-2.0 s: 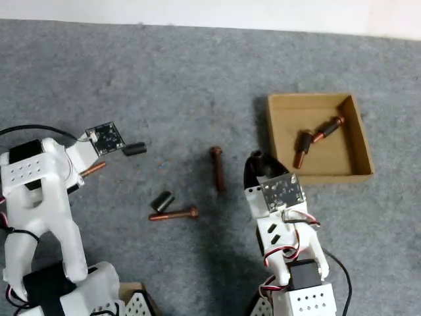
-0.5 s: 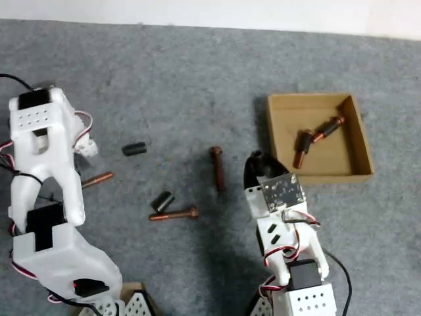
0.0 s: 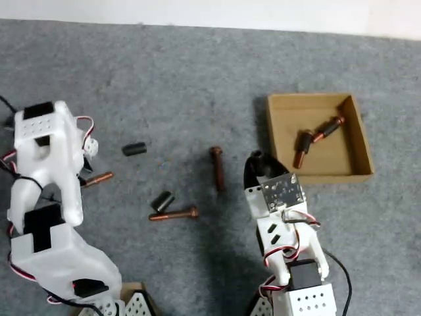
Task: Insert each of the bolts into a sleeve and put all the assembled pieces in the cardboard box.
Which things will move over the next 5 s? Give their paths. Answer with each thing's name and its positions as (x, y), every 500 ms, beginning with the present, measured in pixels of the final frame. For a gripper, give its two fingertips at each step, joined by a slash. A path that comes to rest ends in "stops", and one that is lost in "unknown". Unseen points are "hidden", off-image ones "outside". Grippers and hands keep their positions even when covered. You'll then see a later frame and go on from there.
copper bolt: (91, 182) (87, 174) (91, 178) (109, 206) (109, 206) (109, 206) (109, 206) (109, 206) (110, 206) (110, 207) (108, 196)
left gripper: (71, 192)/(83, 178) (70, 186)/(78, 172) (70, 179)/(76, 170) (74, 178)/(80, 174) (86, 182)/(101, 185) (94, 189)/(114, 196) (95, 200)/(114, 210) (97, 205)/(113, 215) (100, 207)/(112, 215) (103, 209)/(111, 215) (100, 198)/(107, 204)

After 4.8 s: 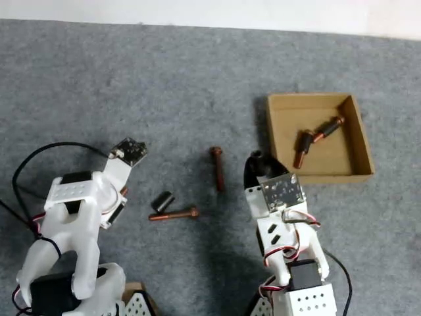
copper bolt: (111, 207) (104, 179) (90, 169) (87, 166) (87, 165) (87, 165) (87, 165) (86, 165) (83, 166) (83, 164) (88, 149)
left gripper: (103, 209)/(111, 215) (95, 180)/(101, 187) (81, 169)/(85, 176) (76, 163)/(82, 170) (71, 162)/(84, 166) (67, 166)/(80, 155) (72, 176)/(81, 157) (75, 179)/(83, 163) (74, 175)/(80, 163) (71, 166)/(76, 158) (78, 149)/(83, 142)

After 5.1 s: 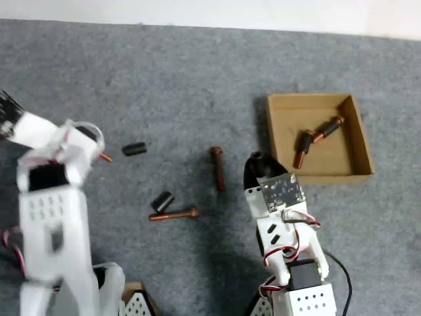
copper bolt: (89, 145) (143, 151) (171, 161) (176, 160) (180, 173) (187, 175) (183, 169) (191, 180) (196, 186) (200, 190) (202, 192)
black sleeve: (259, 164) (207, 185) (199, 190) (199, 191) (201, 190) (201, 190) (201, 191) stops
left gripper: (80, 145)/(85, 139) (135, 144)/(141, 137) (162, 152)/(170, 146) (167, 152)/(176, 146) (171, 164)/(180, 158) (177, 166)/(187, 160) (171, 159)/(180, 153) (181, 169)/(190, 164) (187, 176)/(195, 172) (191, 181)/(220, 178) (177, 176)/(211, 167)
right gripper: (250, 160)/(264, 155) (197, 182)/(209, 174) (189, 188)/(200, 178) (189, 190)/(201, 180) (190, 189)/(202, 178) (190, 189)/(203, 179) (191, 189)/(203, 179) (192, 192)/(205, 180) stops

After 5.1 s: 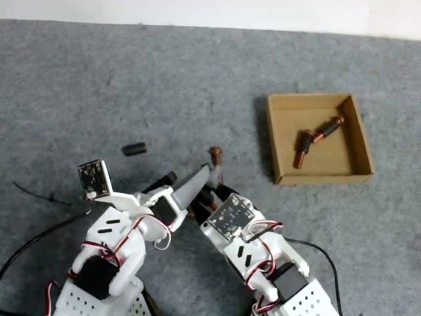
copper bolt: (202, 192) (215, 191) (254, 176) (275, 158) (288, 137) hidden hidden hidden (280, 142) stops
black sleeve: (203, 194) (214, 189) (252, 171) (275, 152) (287, 133) hidden hidden hidden (280, 134) stops
left gripper: (174, 174)/(208, 165) (144, 156)/(156, 150) (127, 165)/(132, 162) (112, 175)/(117, 174) (109, 176)/(114, 176) (109, 175)/(114, 175) (109, 175)/(114, 175) (109, 174)/(114, 174) (105, 173)/(110, 173) (97, 173)/(102, 173) (80, 173)/(85, 172)
right gripper: (193, 194)/(207, 183) (203, 187)/(217, 176) (242, 167)/(257, 160) (265, 147)/(282, 143) (278, 128)/(295, 126) (280, 128)/(301, 126) (279, 132)/(305, 130) (279, 137)/(309, 135) (214, 158)/(244, 150) (196, 169)/(224, 157) (189, 175)/(211, 160)

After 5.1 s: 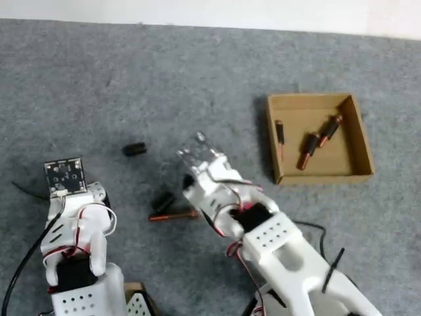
left gripper: (76, 173)/(82, 172) (60, 175)/(66, 174) stops
right gripper: (187, 176)/(208, 160) (139, 165)/(155, 144) (134, 165)/(150, 143) (135, 165)/(151, 144) (133, 164)/(147, 142) (131, 161)/(144, 139) (128, 159)/(139, 136) (126, 158)/(135, 134) (130, 159)/(136, 138) (130, 156)/(137, 142) (132, 151)/(139, 136)

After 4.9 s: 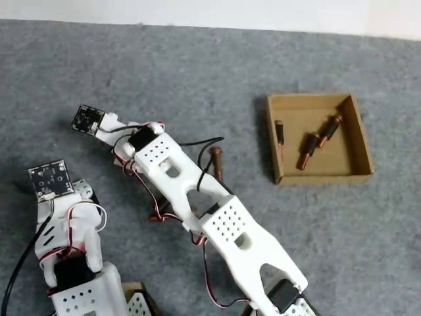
right gripper: (130, 156)/(137, 142) (138, 128)/(147, 116) (161, 112)/(172, 102) (184, 96)/(197, 87) (205, 84)/(219, 76) (218, 110)/(232, 102) (233, 152)/(247, 144) (253, 200)/(266, 192) (259, 214)/(272, 206) (260, 213)/(272, 205) (257, 211)/(270, 203)

